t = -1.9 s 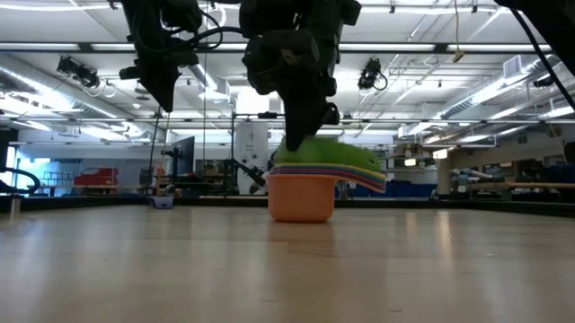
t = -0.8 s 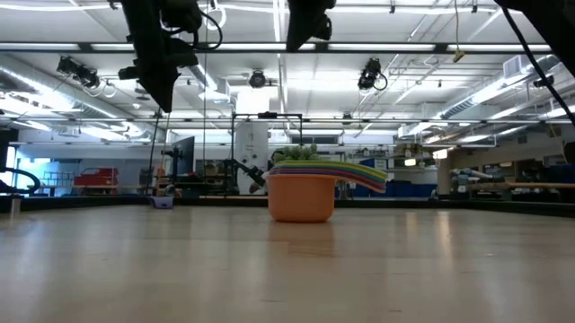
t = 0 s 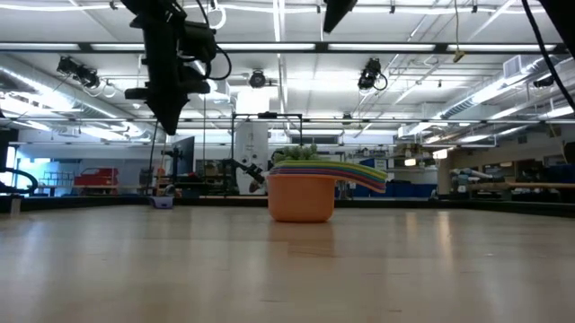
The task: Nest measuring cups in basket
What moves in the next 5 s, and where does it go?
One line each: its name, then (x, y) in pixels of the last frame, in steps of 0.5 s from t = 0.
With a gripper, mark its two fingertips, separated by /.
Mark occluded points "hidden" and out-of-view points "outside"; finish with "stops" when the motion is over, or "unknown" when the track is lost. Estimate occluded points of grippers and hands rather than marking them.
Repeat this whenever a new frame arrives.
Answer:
robot's left gripper: (172, 134)/(173, 134) (171, 135)/(176, 135) (183, 135)/(183, 135) (174, 164)/(182, 164) (172, 181)/(182, 183) (170, 182)/(181, 182) (169, 181)/(180, 182) (167, 190)/(178, 191) (158, 191)/(169, 193) (164, 197)/(175, 199) (163, 197)/(174, 198)
robot's right gripper: (328, 31)/(328, 31) (335, 11)/(335, 11) (335, 11)/(335, 11) (335, 11)/(335, 12) (335, 12)/(335, 12) (335, 13)/(335, 13) (334, 18)/(334, 18) (334, 20)/(334, 20) (334, 23)/(334, 23) (334, 24)/(334, 24) (334, 28)/(334, 28)

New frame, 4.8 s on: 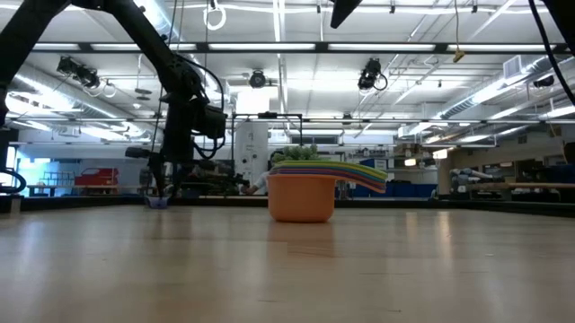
purple measuring cup: (157, 202) (160, 202) (162, 202) (162, 202) (160, 202) (152, 200) (148, 185) (155, 166) (201, 137) (291, 106) (305, 117)
robot's left gripper: (162, 197)/(173, 199) (166, 196)/(177, 198) (160, 192)/(171, 194) (164, 199)/(175, 200) (165, 201)/(175, 202) (163, 202)/(164, 202) (162, 183)/(162, 183) (171, 166)/(172, 166) (204, 137)/(205, 137) (301, 95)/(302, 94) (309, 115)/(310, 115)
robot's right gripper: (334, 25)/(334, 25) (333, 31)/(333, 31) (334, 33)/(334, 33) (333, 33)/(333, 33) (333, 33)/(333, 33) (335, 34)/(335, 34) (339, 19)/(339, 19) outside outside outside outside

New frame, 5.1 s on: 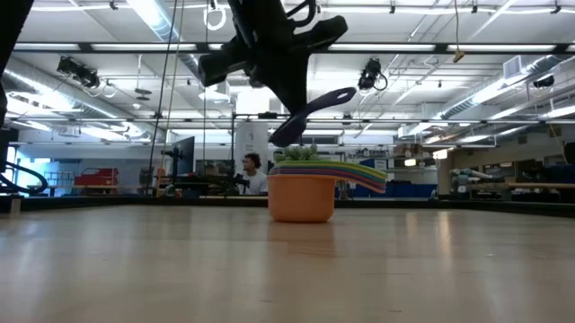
purple measuring cup: (303, 121) (307, 132) (307, 143) (306, 153) (305, 164) (301, 165) stops
robot's left gripper: (303, 117)/(304, 116) (306, 127)/(307, 127) (309, 137)/(313, 135) (309, 137)/(314, 135) (307, 138)/(316, 134) (313, 121)/(323, 116) (235, 109)/(246, 106) (244, 109)/(245, 109) (260, 148)/(261, 148) (273, 171)/(273, 170) (286, 162)/(287, 162)
robot's right gripper: outside outside outside outside outside outside outside (381, 86)/(381, 86) (365, 154)/(365, 154) (365, 174)/(364, 174) (372, 165)/(372, 165)

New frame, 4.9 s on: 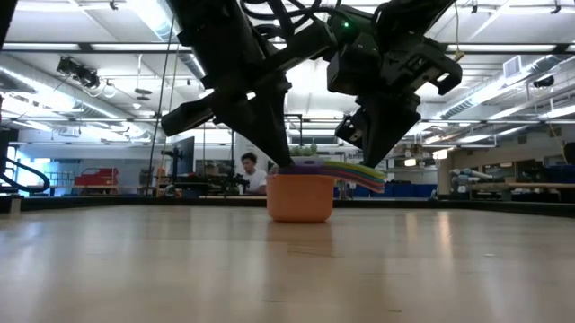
green measuring cup: (314, 170) (308, 170) (302, 170) stops
orange measuring cup with nested cups: (309, 191) (302, 191) (296, 191) stops
robot's left gripper: (286, 163)/(286, 162) (288, 161)/(288, 161) (290, 160)/(290, 160) (293, 158)/(294, 158) (295, 163)/(295, 163) (321, 188)/(321, 187) (332, 182)/(332, 182) (331, 182)/(332, 182) (293, 155)/(294, 155) (213, 55)/(213, 54) (201, 48)/(201, 47)
robot's right gripper: (371, 165)/(371, 166) (359, 171)/(359, 171) (337, 148)/(337, 148) (344, 169)/(344, 169) (338, 172)/(338, 172) (353, 207)/(353, 207) (363, 206)/(363, 206) (365, 201)/(365, 201) (382, 139)/(382, 139) (389, 69)/(388, 69) (385, 51)/(384, 51)

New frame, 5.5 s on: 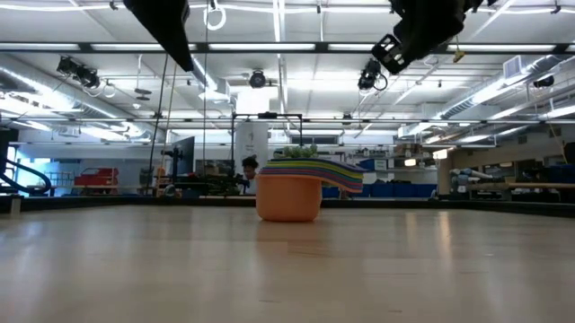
robot's left gripper: (190, 70)/(190, 70) (197, 77)/(197, 77) (199, 80)/(199, 80) (198, 81)/(198, 81) (198, 81)/(198, 81) (200, 79)/(200, 79) (225, 75)/(225, 75) (246, 56)/(246, 56) (247, 62)/(247, 61) (249, 83)/(248, 83) (250, 85)/(250, 85)
robot's right gripper: (408, 57)/(407, 57) (434, 16)/(434, 16) (455, 43)/(455, 43) (461, 95)/(461, 96) (461, 92)/(459, 93) (461, 92)/(459, 93) (458, 90)/(457, 91) (450, 81)/(448, 82) (444, 73)/(443, 74) (441, 70)/(440, 70) (450, 61)/(448, 62)

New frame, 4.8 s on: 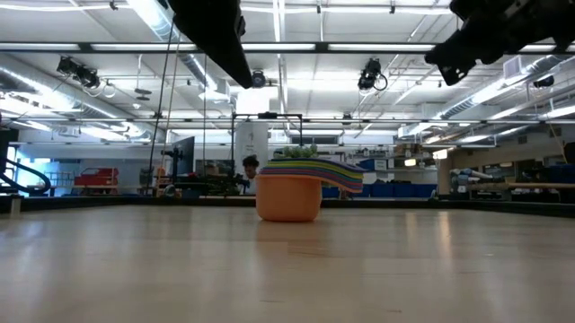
robot's left gripper: (250, 85)/(250, 85) (250, 85)/(250, 85) (250, 84)/(249, 84) (278, 96)/(277, 96) (286, 111)/(287, 110) (288, 117)/(292, 113) (286, 118)/(297, 108) (293, 124)/(291, 125) (296, 144)/(301, 161) (298, 145)/(305, 162) (305, 153)/(311, 171)
robot's right gripper: (426, 56)/(425, 58) (467, 80)/(465, 81) (464, 102)/(463, 103) (464, 102)/(462, 103) (462, 98)/(460, 100) (460, 96)/(458, 97) (460, 96)/(458, 97) (459, 95)/(458, 96) (457, 92)/(455, 93) stops

